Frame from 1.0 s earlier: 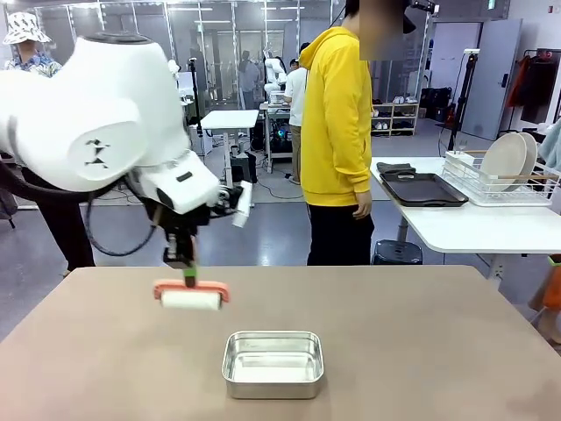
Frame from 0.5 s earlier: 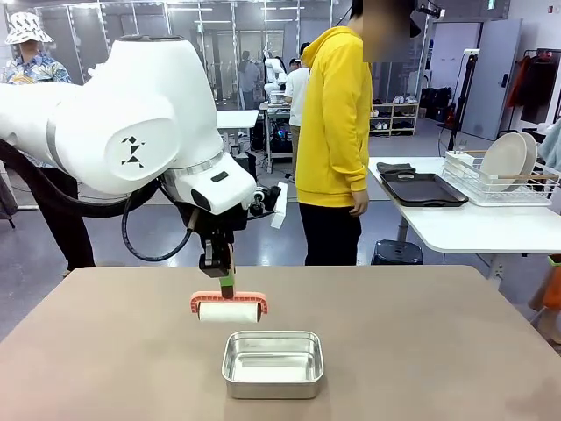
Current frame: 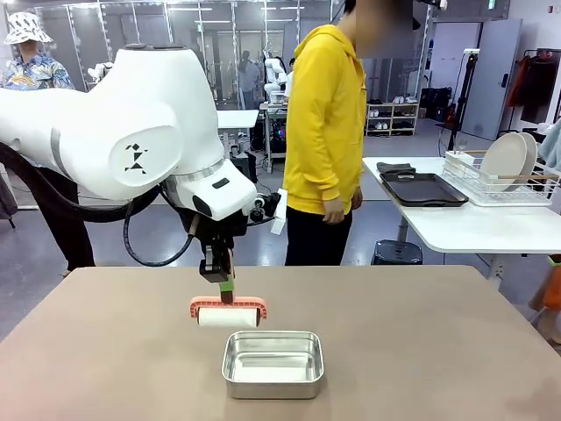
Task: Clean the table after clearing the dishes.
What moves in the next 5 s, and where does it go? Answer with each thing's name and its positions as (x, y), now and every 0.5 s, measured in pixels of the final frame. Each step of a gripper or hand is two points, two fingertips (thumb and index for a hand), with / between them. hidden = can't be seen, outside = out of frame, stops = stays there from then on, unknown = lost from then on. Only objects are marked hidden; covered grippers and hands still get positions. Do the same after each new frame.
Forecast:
lint roller with pink handle: (228, 296) (248, 311) (269, 326) (268, 329) stops
human hand on the left: (342, 218)/(332, 224) (285, 234)/(279, 240) (229, 250)/(225, 257) (238, 246)/(235, 253) (232, 249)/(229, 256) (214, 249)/(211, 257) (200, 249)/(196, 258) (212, 253)/(209, 262) (218, 254)/(216, 263) stops
human hand on the right: (360, 203)/(354, 210) (347, 218)/(344, 224) (333, 232)/(335, 238) (332, 251)/(334, 256) (337, 252)/(338, 259) (316, 255)/(316, 262) (297, 257)/(296, 263) (307, 254)/(307, 261) (312, 254)/(312, 260) stops
robot's left gripper: (227, 286)/(229, 277) (260, 307)/(262, 298) (272, 316)/(272, 307) (270, 319)/(271, 311) (272, 321)/(273, 315) (271, 320)/(273, 314) (271, 319)/(272, 313) (270, 320)/(272, 310) (268, 313)/(272, 295) (265, 301)/(270, 277) (265, 300)/(269, 276)

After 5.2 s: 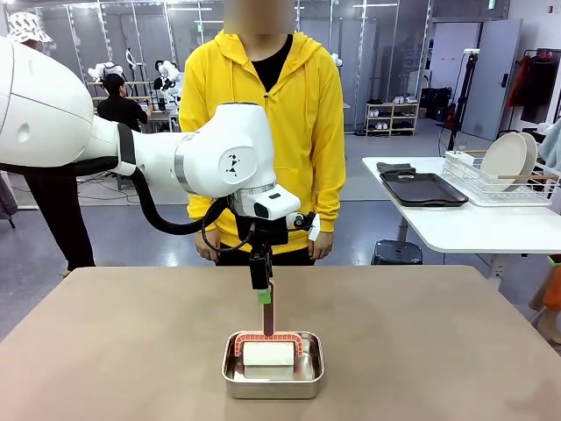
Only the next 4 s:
robot's left gripper: (265, 301)/(269, 276) (265, 301)/(269, 276) (265, 300)/(269, 276) (249, 227)/(252, 231) (99, 155)/(134, 186) (11, 182)/(45, 213) outside/(21, 220) outside/(16, 226) outside/(16, 224)

